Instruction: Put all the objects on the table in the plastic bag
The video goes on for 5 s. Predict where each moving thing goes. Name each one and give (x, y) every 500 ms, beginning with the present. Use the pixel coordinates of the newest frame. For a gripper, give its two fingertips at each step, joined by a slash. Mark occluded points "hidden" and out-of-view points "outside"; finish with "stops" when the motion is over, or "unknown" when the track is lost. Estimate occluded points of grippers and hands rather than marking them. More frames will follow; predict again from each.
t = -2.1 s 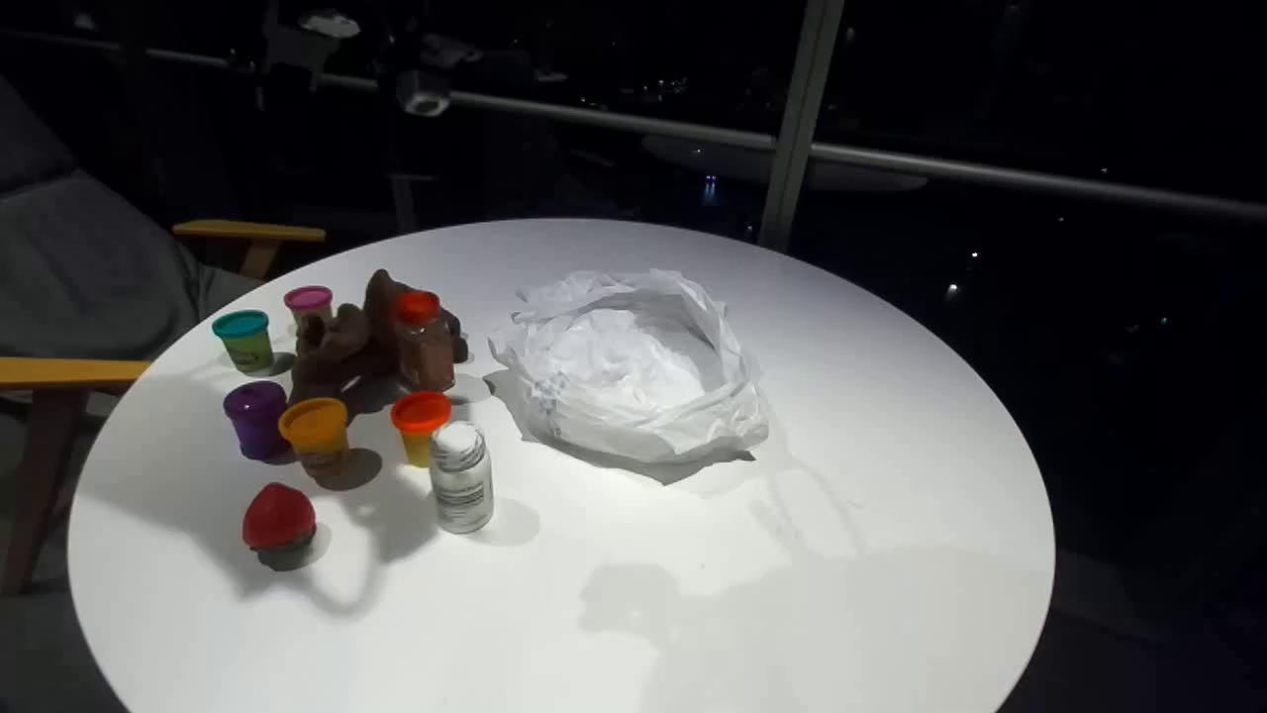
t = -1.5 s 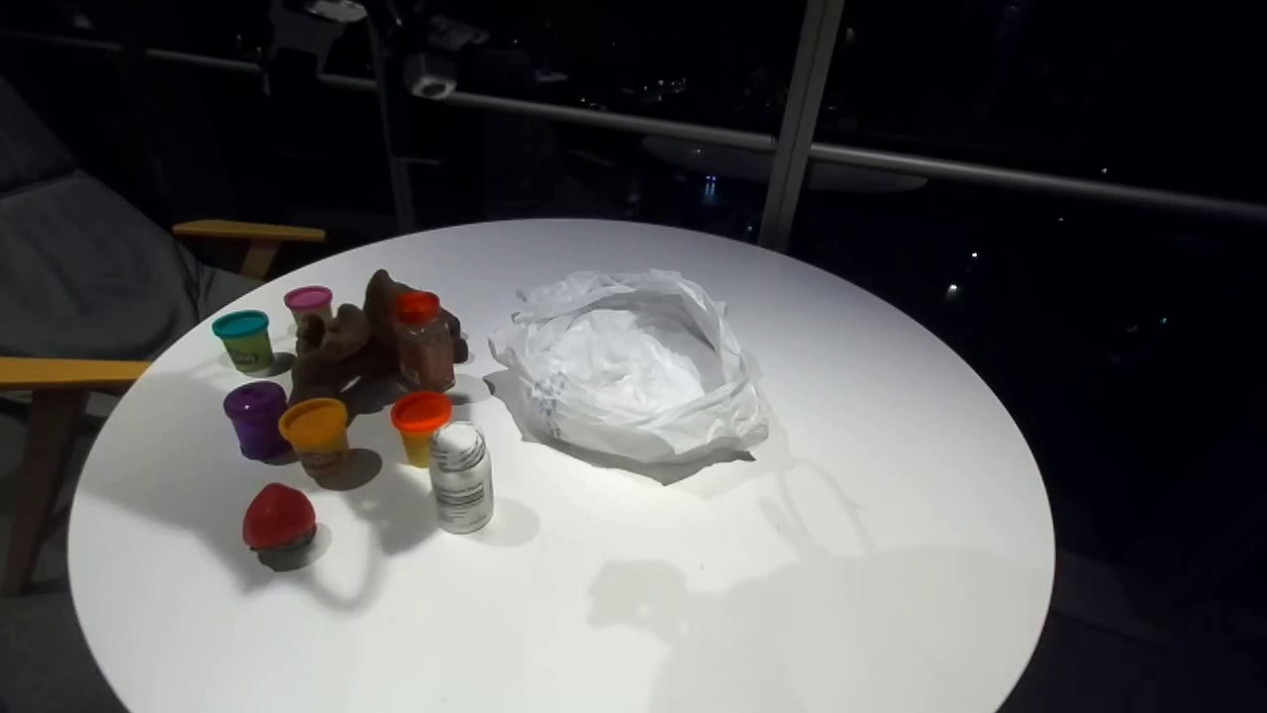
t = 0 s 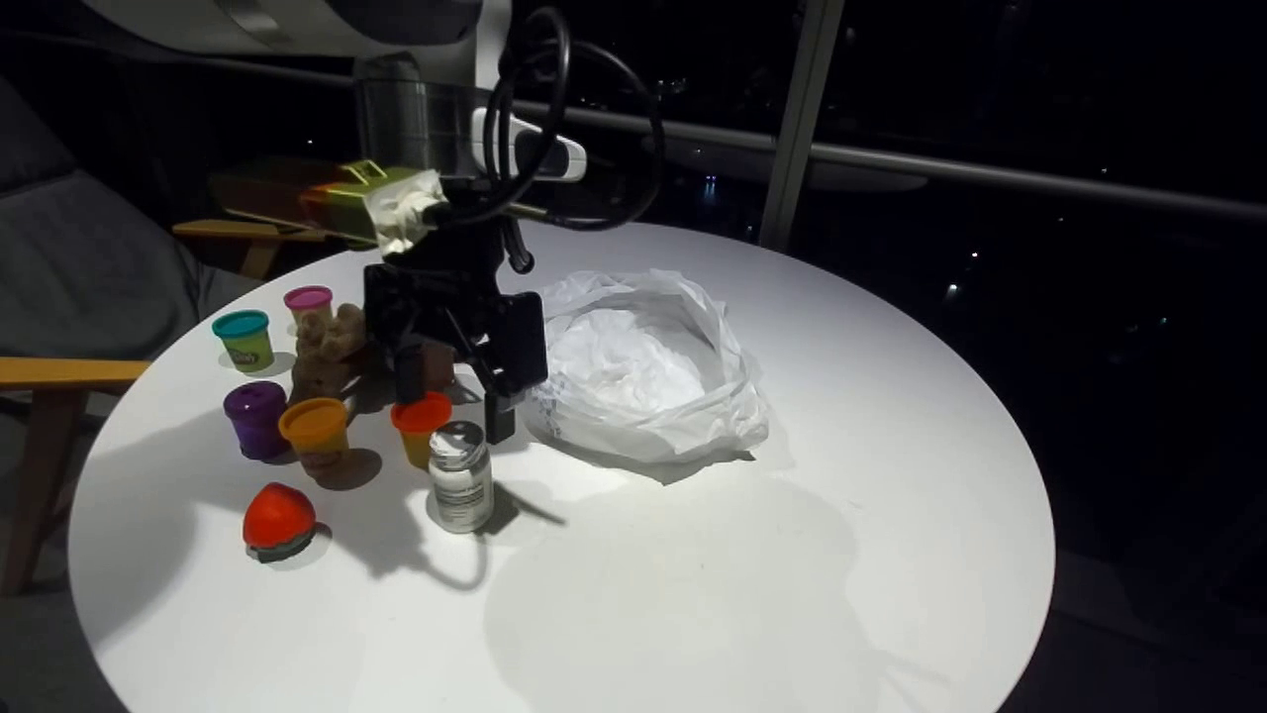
white bottle with silver cap: (461, 477) (462, 477) (467, 484) (469, 437) (483, 324) (529, 303) (570, 362) (588, 374) stops
gripper: (502, 436)/(418, 404) (517, 462)/(433, 428) (498, 481)/(446, 460) (486, 465)/(445, 447) (488, 254)/(452, 243) (543, 288)/(516, 275) (585, 359)/(561, 343) (595, 368)/(570, 348) (571, 280)/(523, 250) (438, 248)/(383, 224) (429, 295)/(371, 274)

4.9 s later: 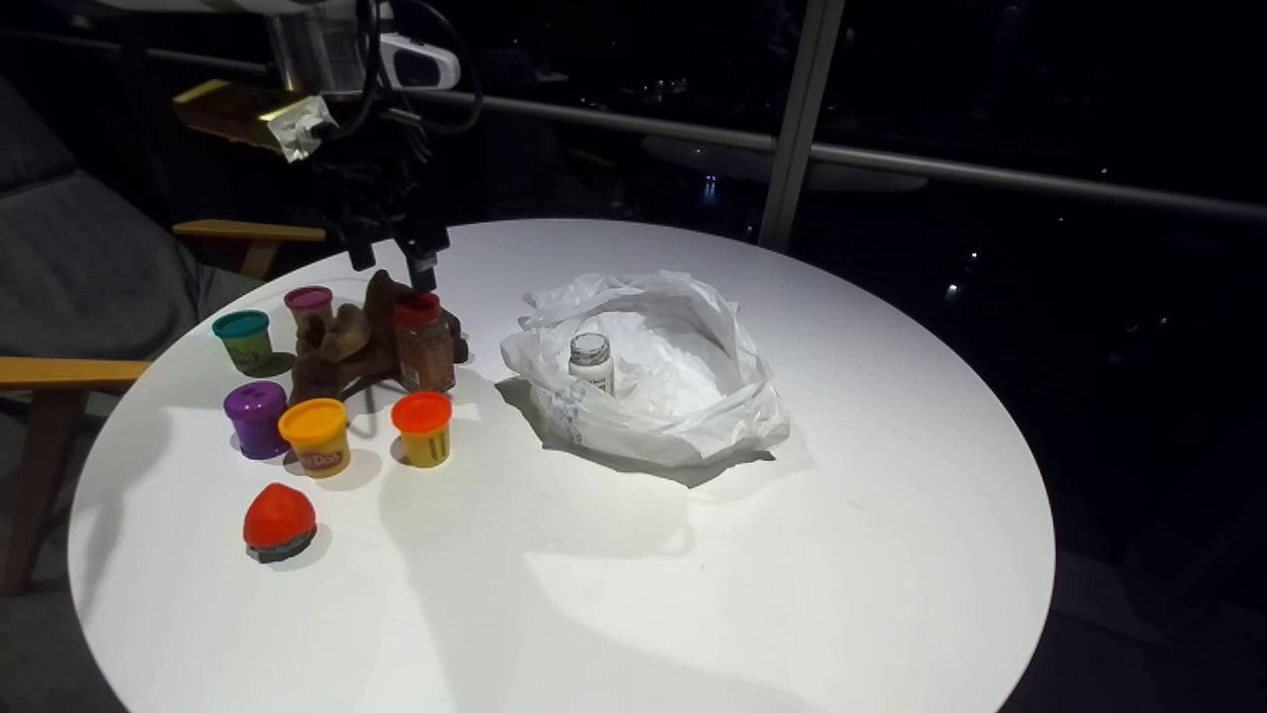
spice jar with red cap: (424, 343) (424, 343) (433, 316) (444, 287) (489, 238) (541, 278) (563, 306) (571, 328) stops
gripper: (425, 288)/(368, 267) (457, 322)/(403, 300) (449, 331)/(420, 319) (453, 300)/(427, 291) (514, 189)/(491, 182) (566, 249)/(545, 238) (588, 301)/(568, 287) (588, 321)/(568, 307) (594, 303)/(562, 280) (508, 247)/(459, 233) (460, 325)/(401, 299)

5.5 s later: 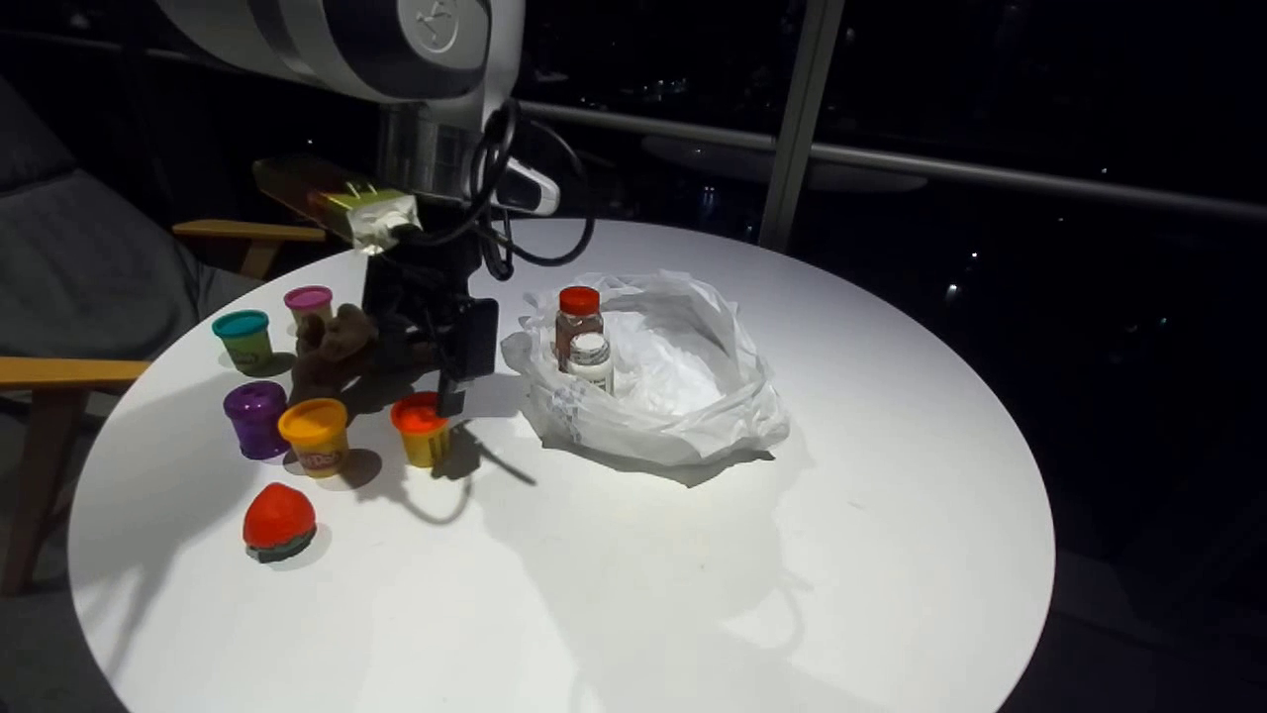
yellow tub with red-orange lid: (424, 428) (424, 428) (422, 430) (423, 426) (487, 358) (601, 271) (646, 304) (678, 344) (695, 356) (711, 368) (711, 368)
gripper: (451, 412)/(393, 371) (438, 426)/(380, 379) (451, 437)/(395, 391) (441, 443)/(409, 416) (510, 362)/(476, 339) (620, 278)/(588, 257) (662, 318)/(635, 297) (693, 355)/(672, 331) (725, 388)/(701, 356) (714, 312)/(674, 270) (635, 286)/(581, 252)

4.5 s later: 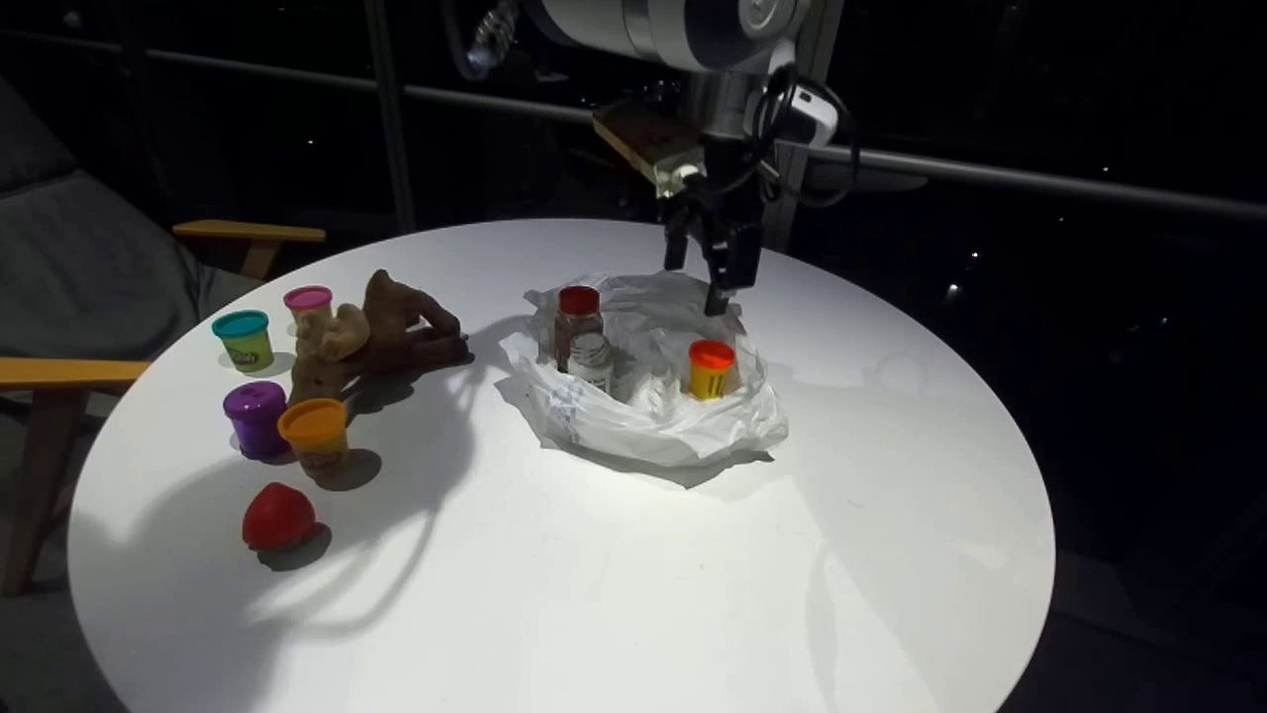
yellow tub with light orange lid: (317, 436) (317, 436) (317, 436) (317, 436) (317, 436) (317, 436) (317, 436) (325, 440) (370, 387) (459, 241) (587, 212)
gripper: (717, 318)/(677, 276) (644, 284)/(591, 249) (429, 345)/(364, 317) (278, 401)/(201, 369) (279, 410)/(195, 378) (316, 434)/(220, 416) (338, 434)/(243, 421) (377, 434)/(295, 424) (371, 440)/(321, 434) (458, 249)/(418, 242) (619, 208)/(588, 194)

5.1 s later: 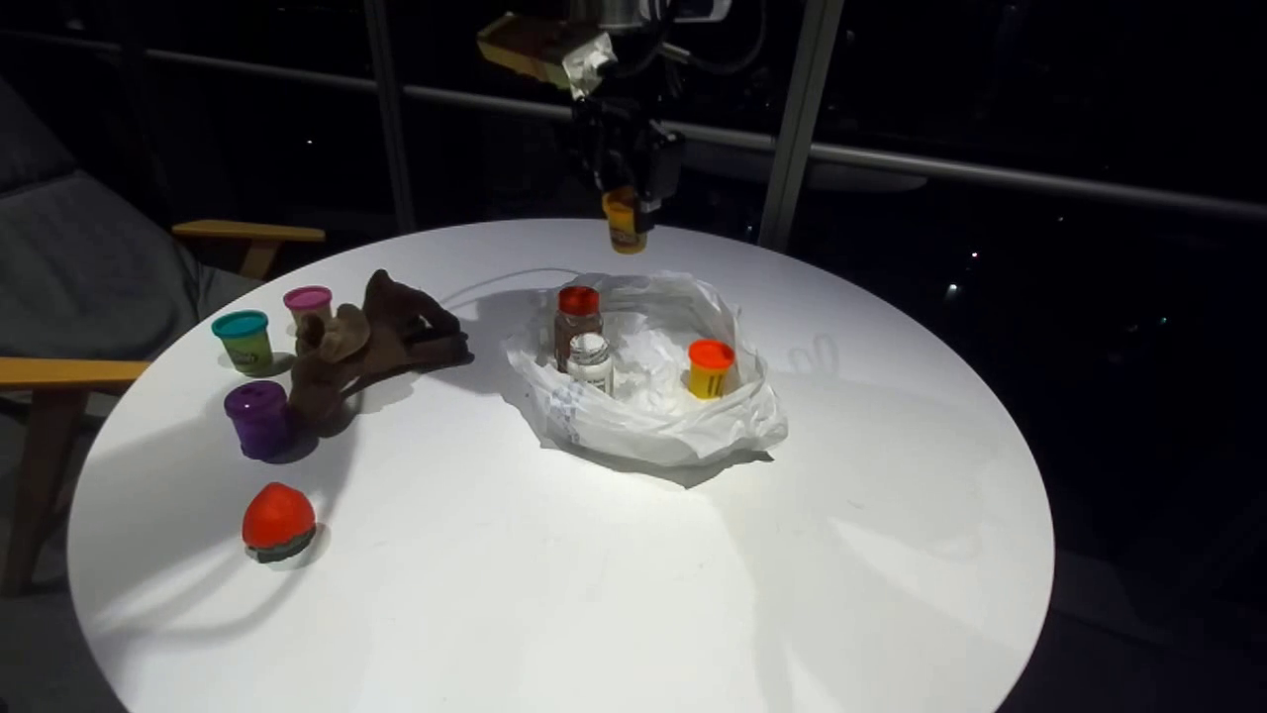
yellow tub with light orange lid: (626, 220) (655, 274) (675, 322) (696, 338) stops
gripper: (645, 229)/(616, 214) (672, 288)/(649, 272) (683, 338)/(663, 321) (713, 331)/(684, 307) (672, 230)/(632, 206) (527, 236)/(472, 221) (365, 317)/(284, 307) (225, 407)/(124, 392) (227, 403)/(125, 387) (280, 392)/(186, 376) (299, 404)/(211, 387)

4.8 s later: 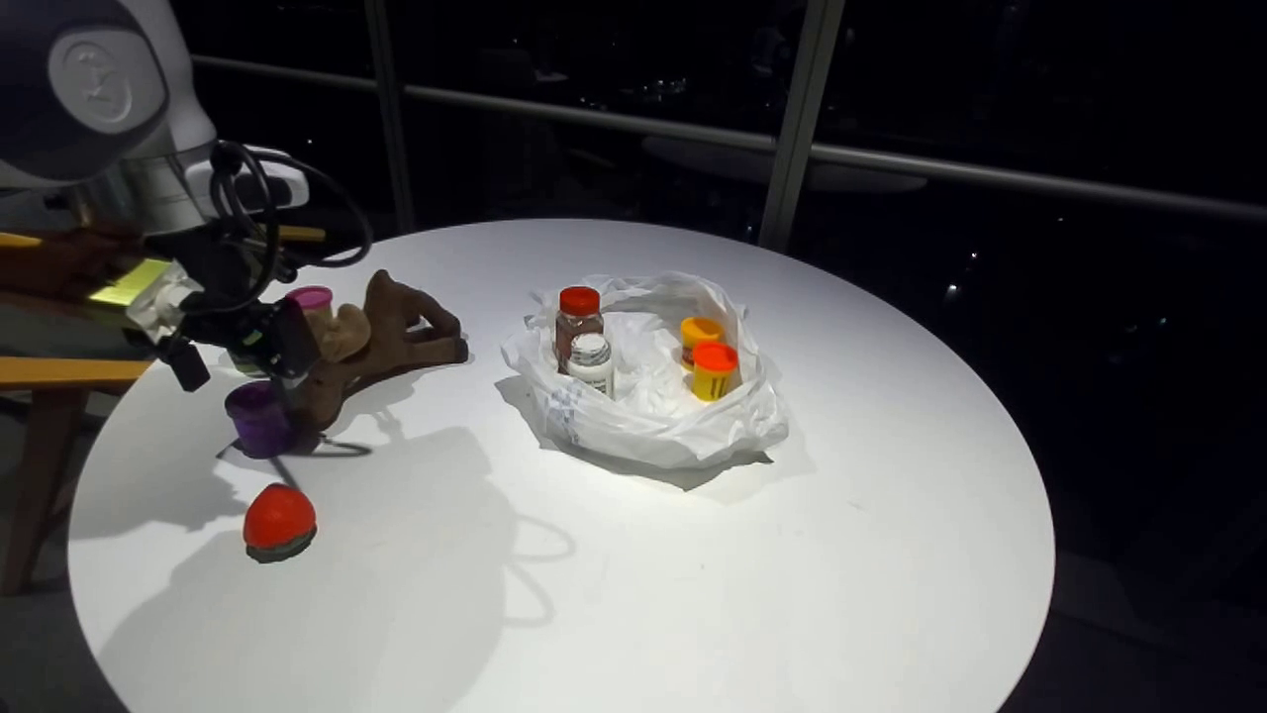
purple plastic container: (261, 420) (265, 422) (313, 410) (404, 269) (520, 258) (599, 294) (662, 344) (703, 375) (707, 387) stops
brown plush toy: (374, 347) (374, 347) (398, 339) (413, 342) stops
gripper: (290, 400)/(200, 384) (298, 411)/(240, 399) (333, 395)/(292, 386) (429, 253)/(391, 248) (553, 237)/(513, 233) (644, 292)/(607, 280) (692, 353)/(660, 334) (724, 385)/(696, 363) (735, 377)/(690, 340) (715, 329)/(655, 290) (500, 348)/(445, 311)

